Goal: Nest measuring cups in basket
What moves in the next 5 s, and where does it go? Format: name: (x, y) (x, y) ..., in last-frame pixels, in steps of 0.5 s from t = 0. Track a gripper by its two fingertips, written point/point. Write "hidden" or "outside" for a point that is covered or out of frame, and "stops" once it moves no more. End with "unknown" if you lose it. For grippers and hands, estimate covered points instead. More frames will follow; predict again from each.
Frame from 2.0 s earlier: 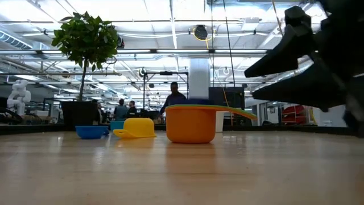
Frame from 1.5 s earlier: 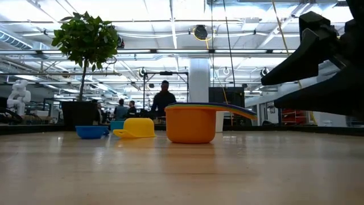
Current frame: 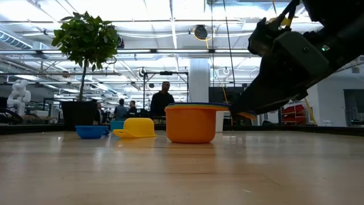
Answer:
robot's left gripper: outside outside outside outside (173, 19)/(186, 10) (127, 76)/(135, 79) (118, 103)/(114, 116) (124, 103)/(119, 118) (120, 121)/(115, 136) (116, 123)/(112, 137) (121, 129)/(119, 139)
robot's right gripper: (233, 111)/(235, 117) (234, 120)/(236, 121) (235, 120)/(236, 121) (253, 89)/(248, 90) (260, 41)/(251, 47) (267, 44)/(258, 48) (272, 52)/(261, 53) (287, 62)/(272, 59) (305, 48)/(286, 51) (319, 44)/(297, 49) (319, 36)/(297, 43)

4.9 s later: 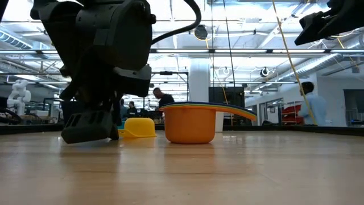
yellow measuring cup: (137, 128) (144, 122) (164, 64) (192, 29) (218, 28) (242, 28) (254, 24) (254, 19) (262, 5) (282, 1) hidden
robot's left gripper: (121, 127)/(118, 139) (122, 133)/(122, 134) (150, 47)/(151, 47) (188, 1)/(189, 1) outside (234, 2)/(234, 2) outside outside outside outside outside
robot's right gripper: (319, 36)/(297, 43) (312, 36)/(293, 41) (291, 15)/(277, 23) outside/(263, 3) (278, 10)/(270, 3) (270, 23)/(264, 13) (261, 31)/(258, 23) (259, 27)/(259, 27) outside outside outside

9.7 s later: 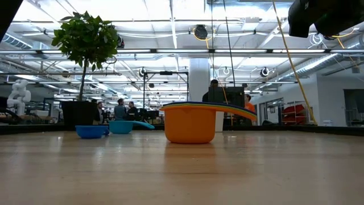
yellow measuring cup: hidden hidden hidden hidden (149, 120) (79, 134) (65, 133) (65, 133) (65, 133) (83, 105) (174, 21)
robot's left gripper: outside outside outside outside outside outside outside (84, 39)/(54, 12) (58, 84)/outside (35, 142)/(19, 147) outside
robot's right gripper: outside outside outside outside outside (290, 3)/(290, 3) (292, 19)/(292, 19) (291, 15)/(291, 15) (291, 12)/(291, 12) outside (263, 1)/(259, 1)

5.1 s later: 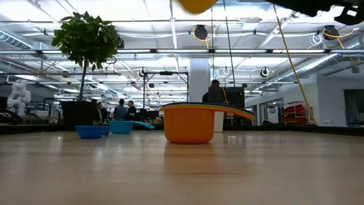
purple measuring cup: (195, 114) (195, 114) (195, 114) (195, 114) (195, 114) (195, 114) (195, 114) (195, 114) (195, 114) (193, 114) (188, 114)
green measuring cup: (195, 118) (195, 118) (195, 118) (195, 118) (195, 118) (195, 118) (195, 118) (195, 118) (195, 118) (193, 118) (188, 118)
orange measuring cup: (194, 123) (194, 123) (194, 123) (194, 123) (194, 123) (194, 123) (194, 123) (194, 123) (194, 123) (192, 123) (187, 124)
yellow measuring cup: (196, 2) hidden hidden hidden (250, 2) (244, 6) (237, 15) (230, 48) (213, 71) (197, 80) (189, 88)
robot's right gripper: outside outside outside outside outside outside outside (279, 21)/(279, 21) (256, 18)/(256, 18) (237, 48)/(237, 47) (229, 62)/(229, 61)

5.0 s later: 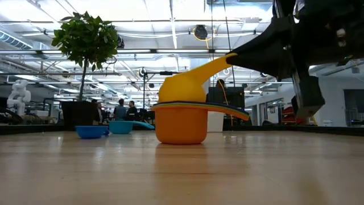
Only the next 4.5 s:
yellow measuring cup: (189, 88) (188, 92) (189, 102) (188, 108) stops
robot's left gripper: outside outside outside outside outside outside outside outside (159, 46)/(170, 47) (134, 93)/(140, 99)
robot's right gripper: (229, 62)/(229, 61) (228, 74)/(227, 66) (238, 101)/(233, 83) (251, 81)/(242, 76) (246, 85)/(237, 95) (231, 121)/(222, 123) (232, 114)/(226, 115) (235, 110)/(228, 112) (236, 63)/(226, 65) (249, 55)/(240, 55)

